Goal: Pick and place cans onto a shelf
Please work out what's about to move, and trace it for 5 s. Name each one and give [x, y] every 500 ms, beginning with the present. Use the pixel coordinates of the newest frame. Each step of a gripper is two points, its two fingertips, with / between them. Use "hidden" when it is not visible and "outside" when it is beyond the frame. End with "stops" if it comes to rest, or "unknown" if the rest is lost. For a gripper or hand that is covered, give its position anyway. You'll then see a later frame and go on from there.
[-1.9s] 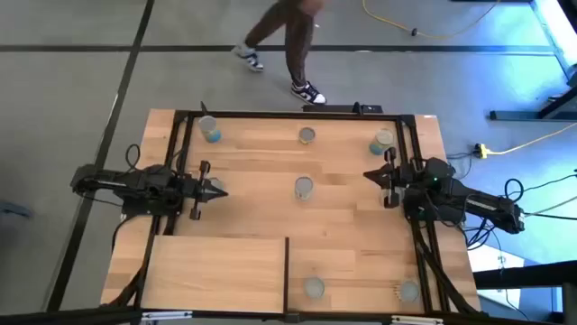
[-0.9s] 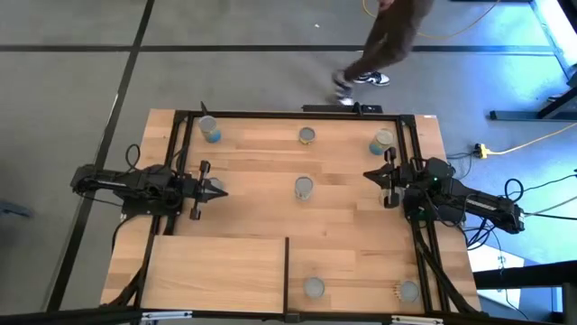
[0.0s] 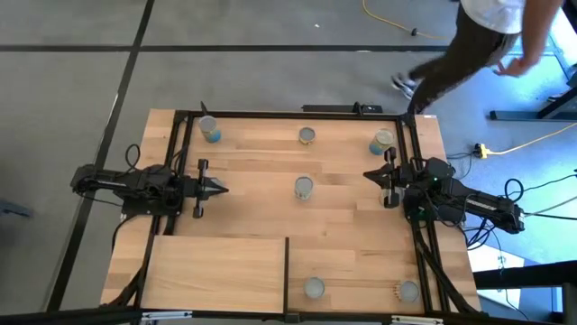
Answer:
robot's left gripper: [229, 191]/[229, 191] [228, 183]/[228, 183] [210, 149]/[210, 149] [207, 130]/[207, 130] [192, 126]/[192, 126] [191, 113]/[191, 113] [194, 116]/[194, 116] [204, 128]/[206, 129] [211, 132]/[215, 133] [211, 131]/[215, 132] [210, 126]/[214, 127]
robot's right gripper: [364, 174]/[364, 173] [363, 174]/[364, 173] [367, 165]/[367, 164] [381, 148]/[381, 147] [382, 132]/[382, 131] stops

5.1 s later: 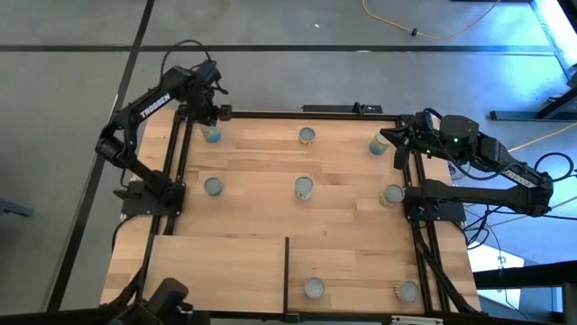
tall blue and yellow can: [210, 129] [210, 129] [210, 129] [210, 129] [210, 129] [208, 130] [207, 134] [211, 142] [220, 148] stops
robot's left gripper: [212, 125]/[216, 125] [212, 122]/[216, 122] [212, 125]/[216, 125] [211, 126]/[215, 126] [211, 126]/[215, 126] [210, 127]/[214, 127] [211, 129]/[211, 129] [215, 138]/[216, 138] [226, 148]/[226, 148] stops

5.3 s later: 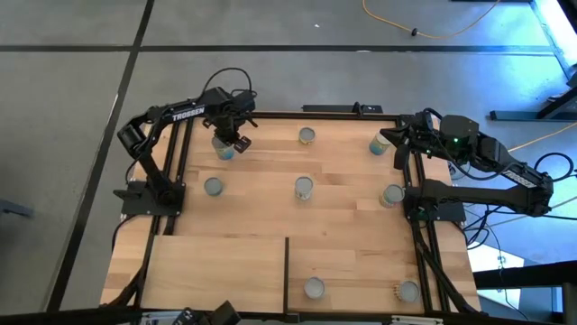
tall blue and yellow can: [223, 146] [236, 149] [249, 152] [261, 154] [245, 166] [229, 177] [218, 200] [207, 226] [197, 251] [193, 257] [192, 258]
robot's left gripper: [228, 146]/[228, 147] [229, 136]/[229, 136] [244, 129]/[244, 129] [255, 154]/[255, 154] [231, 155]/[231, 155] [221, 183]/[221, 183] [194, 194]/[194, 194] [180, 221]/[180, 221] [184, 254]/[184, 254] [188, 265]/[188, 265] [187, 265]/[187, 268]

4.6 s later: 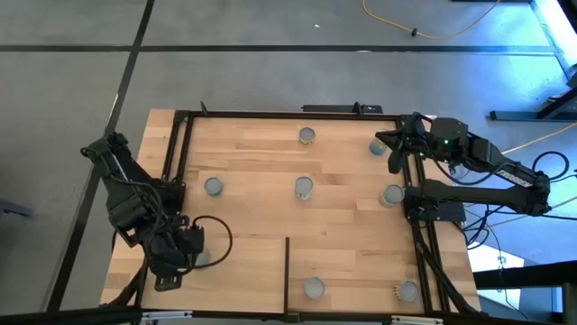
tall blue and yellow can: [192, 257] [192, 258] [192, 258] [192, 258] [192, 258] [192, 258] [191, 259] [183, 263] [176, 265] stops
robot's left gripper: [188, 266]/[188, 266] [185, 267]/[185, 269] [194, 252]/[194, 252] [210, 239]/[210, 239] [212, 253]/[212, 253] [206, 250]/[206, 250] [203, 253]/[203, 253] [193, 262]/[193, 262] [182, 270]/[182, 270] [195, 257]/[195, 257] [191, 250]/[191, 250]

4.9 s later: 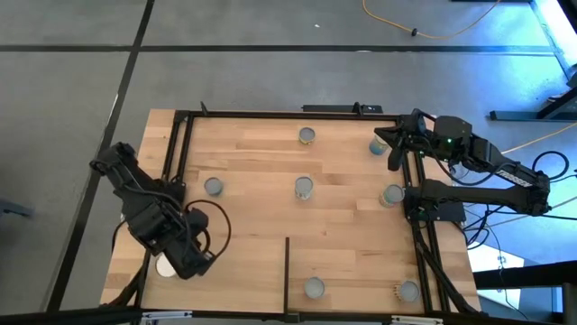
tall blue and yellow can: [174, 265] [174, 265] [174, 266] [172, 270] [172, 270] [172, 269] [170, 271] [166, 274] [165, 274] [164, 276] [161, 279]
robot's left gripper: [192, 252]/[192, 252] [179, 245]/[179, 245] [172, 248]/[172, 248] [164, 258]/[164, 258] [176, 247]/[176, 247] [182, 254]/[182, 254] [180, 262]/[180, 262] [175, 271]/[175, 271] [175, 260]/[175, 260] [171, 257]/[171, 257] [166, 268]/[166, 268]

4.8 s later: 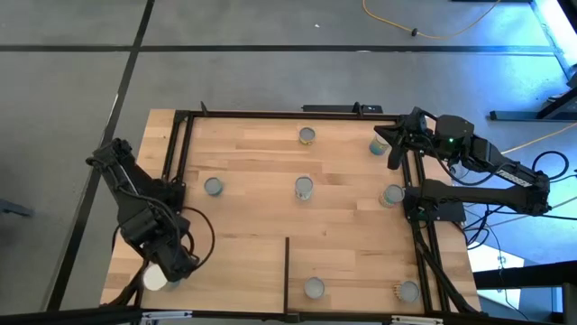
tall blue and yellow can: [162, 277] [159, 283] [156, 288] stops
robot's left gripper: [164, 262]/[164, 262] [165, 275]/[165, 275] [171, 271]/[171, 271] [206, 227]/[206, 227] [222, 186]/[222, 186] [205, 164]/[205, 164] [211, 170]/[211, 170] stops
robot's right gripper: [374, 128]/[374, 127] [374, 128]/[374, 127] [372, 131]/[373, 130] [371, 133]/[372, 132] [371, 134]/[371, 133] [385, 132]/[385, 131] [380, 128]/[380, 127] [375, 128]/[380, 126] [378, 134]/[384, 133] stops

